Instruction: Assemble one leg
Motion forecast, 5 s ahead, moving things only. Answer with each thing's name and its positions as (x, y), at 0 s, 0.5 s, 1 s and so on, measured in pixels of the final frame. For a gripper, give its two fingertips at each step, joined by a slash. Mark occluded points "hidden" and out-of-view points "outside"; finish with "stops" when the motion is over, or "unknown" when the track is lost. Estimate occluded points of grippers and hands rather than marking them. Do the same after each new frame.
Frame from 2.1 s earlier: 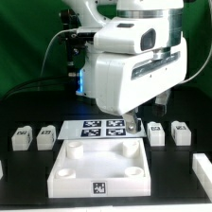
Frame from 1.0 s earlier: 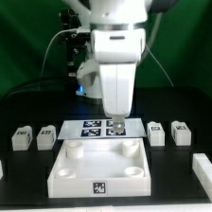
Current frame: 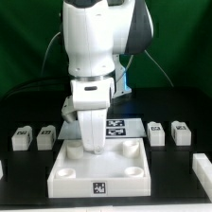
white square tabletop: (100, 168) (100, 166) (100, 167) (112, 172) (140, 181) (158, 183) stops
gripper: (98, 151)/(99, 142) (98, 147)/(98, 146) (98, 147)/(98, 146) (102, 154)/(102, 152) (132, 160)/(131, 159) (143, 164)/(143, 163) (143, 165)/(142, 162) (144, 172)/(141, 156) (144, 172)/(141, 156) (155, 147)/(165, 134) (179, 131)/(206, 122)

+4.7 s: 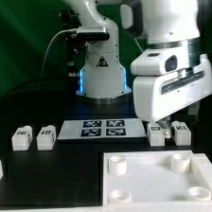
white table leg: (181, 133) (181, 133) (181, 133) (181, 133) (181, 133) (181, 133) (183, 133) (186, 132) (186, 123) (186, 102) (188, 97)
gripper: (169, 137)/(187, 126) (179, 130)/(210, 123) (172, 129)/(204, 124) (175, 126)/(207, 121) (175, 128)/(207, 125) (174, 131)/(204, 129) (180, 134)/(199, 133) (183, 134)/(196, 133) (183, 134)/(196, 133) (181, 99)/(196, 97) (176, 93)/(192, 90)

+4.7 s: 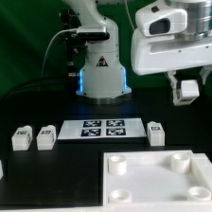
white table leg: (185, 93) (189, 99) (192, 105) (193, 117) (202, 141) (204, 157) (202, 164) (200, 170) (200, 170) (197, 168) (195, 167)
gripper: (180, 91)/(195, 88) (173, 86)/(191, 83) (181, 86)/(201, 82) (180, 99)/(199, 96) (191, 126)/(210, 122) (193, 137)/outside (191, 143)/(210, 139) (187, 150)/(207, 146) (188, 150)/(208, 146) (176, 154)/outside (175, 154)/outside

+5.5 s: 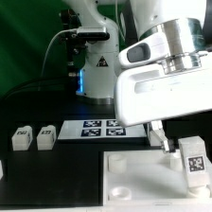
white table leg: (195, 167) (195, 167) (197, 167) (197, 169) (198, 170) (201, 171) (203, 171) (204, 171) (204, 171) (202, 170) (200, 171)
gripper: (175, 152)/outside (181, 154)/outside (180, 162)/outside (186, 161)/(207, 155) (182, 168)/(203, 172) (186, 160)/(199, 169) (194, 159)/(203, 170) (190, 152)/outside (179, 158)/outside (179, 164)/outside (191, 163)/(210, 167)

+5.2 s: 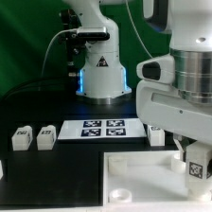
gripper: (192, 163)/(210, 170) (199, 162)/(206, 173) (194, 157)/outside (185, 152)/outside (176, 163)/outside (190, 160)/(210, 162) (192, 159)/(204, 169) (194, 157)/(200, 168) (189, 155)/outside (179, 163)/outside (184, 162)/outside

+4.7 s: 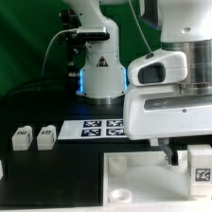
gripper: (179, 164)/outside (190, 162)/outside (194, 160)/(205, 169) (202, 158)/(206, 170) (187, 159)/outside (183, 161)/outside (193, 162)/outside (196, 158)/outside (198, 157)/(208, 171) (191, 157)/outside (182, 164)/outside

